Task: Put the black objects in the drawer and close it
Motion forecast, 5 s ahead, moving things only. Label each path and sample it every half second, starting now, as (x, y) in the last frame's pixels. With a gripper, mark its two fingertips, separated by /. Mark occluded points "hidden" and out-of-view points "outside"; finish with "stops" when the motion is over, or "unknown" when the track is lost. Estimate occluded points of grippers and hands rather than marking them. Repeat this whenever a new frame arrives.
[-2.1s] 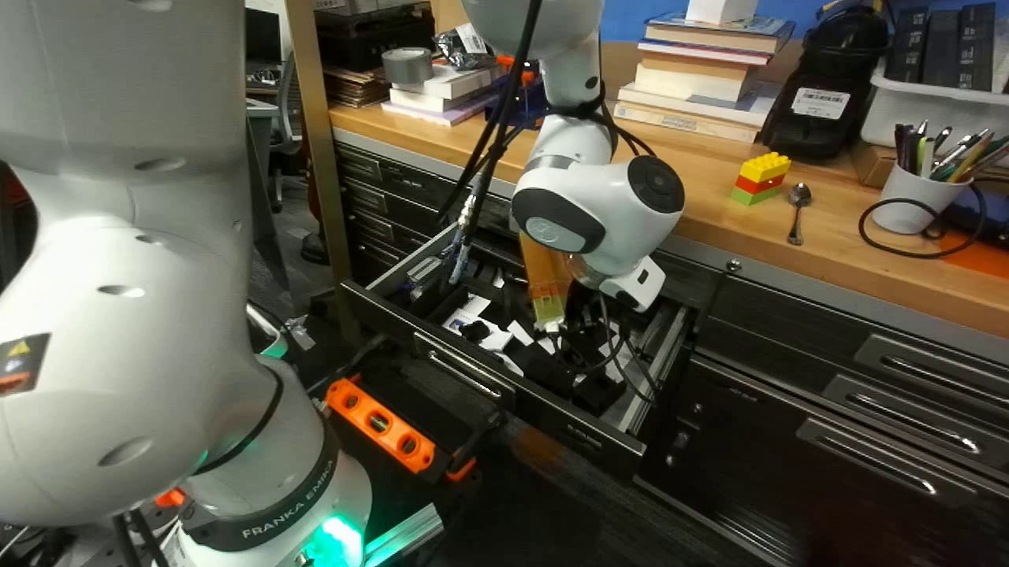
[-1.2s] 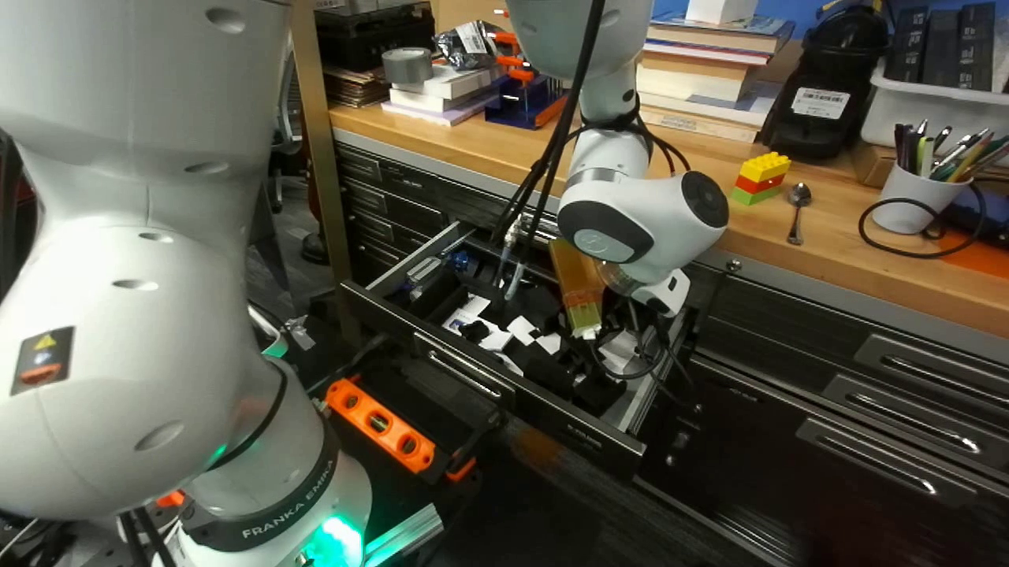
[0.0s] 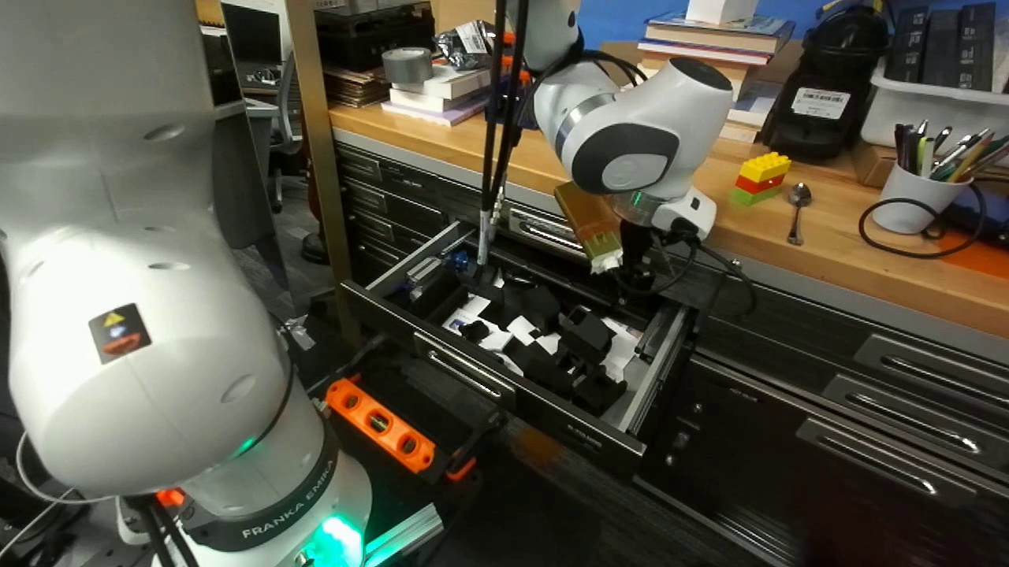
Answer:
gripper: (616, 307)/(593, 267) (597, 294)/(573, 258) (549, 280)/(532, 247) (495, 302)/(495, 273) (480, 336)/(498, 310) (503, 329)/(530, 300) (493, 345)/(524, 319) (473, 351)/(509, 329) (450, 354)/(490, 337) (452, 362)/(491, 345) (498, 379)/(530, 350)

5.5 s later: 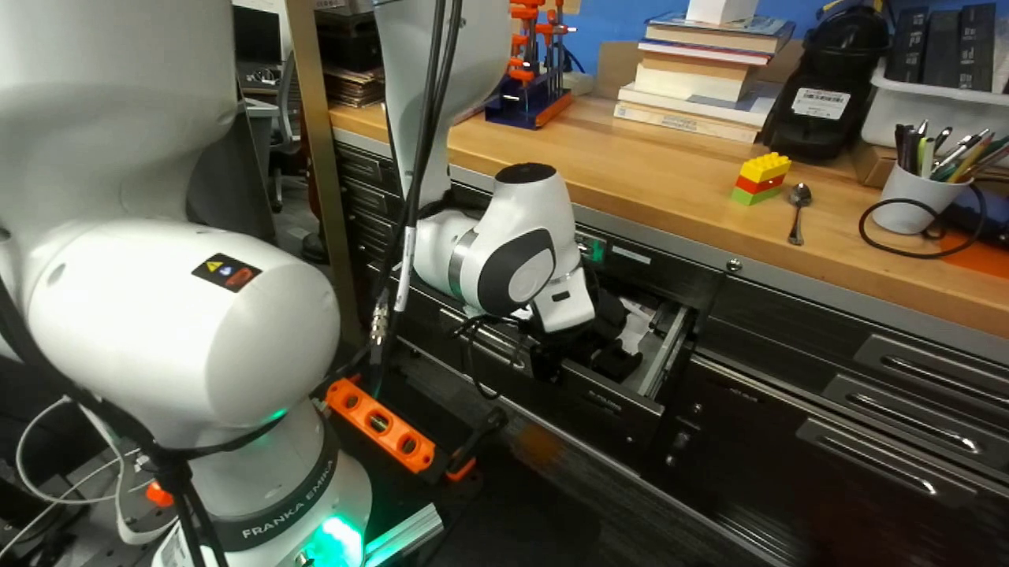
black metal drawer: (531, 321) (543, 309) (553, 298) (557, 294) (557, 294) (557, 294) (557, 294) (560, 291) (563, 288) stops
gripper: (556, 383)/(580, 344) (593, 366)/(604, 321) (616, 338)/(618, 294) (632, 339)/(628, 296) (605, 367)/(600, 325) (565, 355)/(561, 318) (550, 376)/(551, 341) (560, 388)/(564, 352) (589, 392)/(590, 355) (617, 378)/(616, 341) (622, 380)/(619, 343)

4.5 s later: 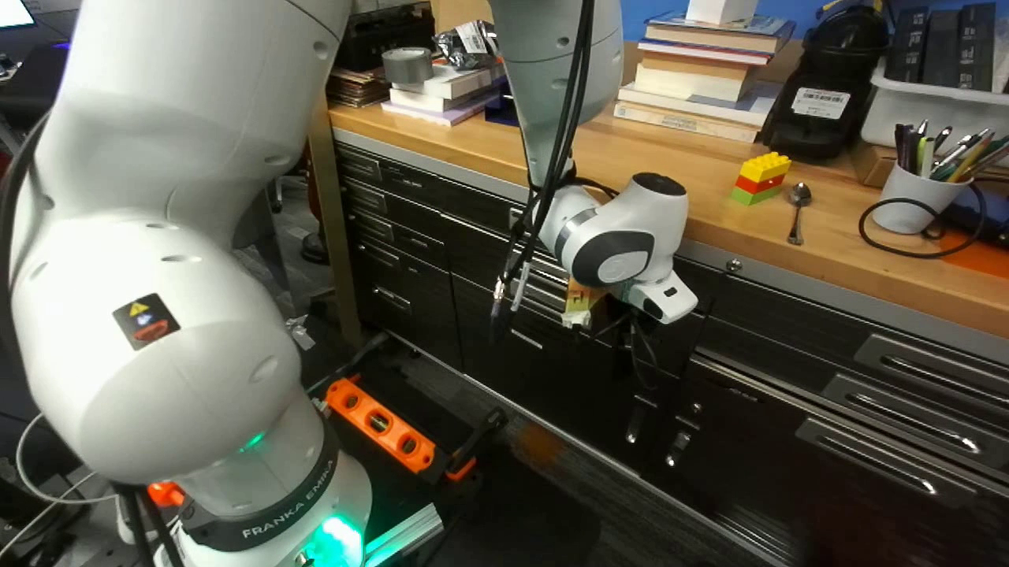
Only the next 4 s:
gripper: (617, 378)/(615, 341) (621, 380)/(618, 344) (601, 372)/(598, 338) (598, 319)/(580, 291) (609, 227)/(571, 209) (592, 165)/(540, 154) (538, 130)/(481, 123) (493, 108)/(434, 101) (490, 106)/(430, 98)

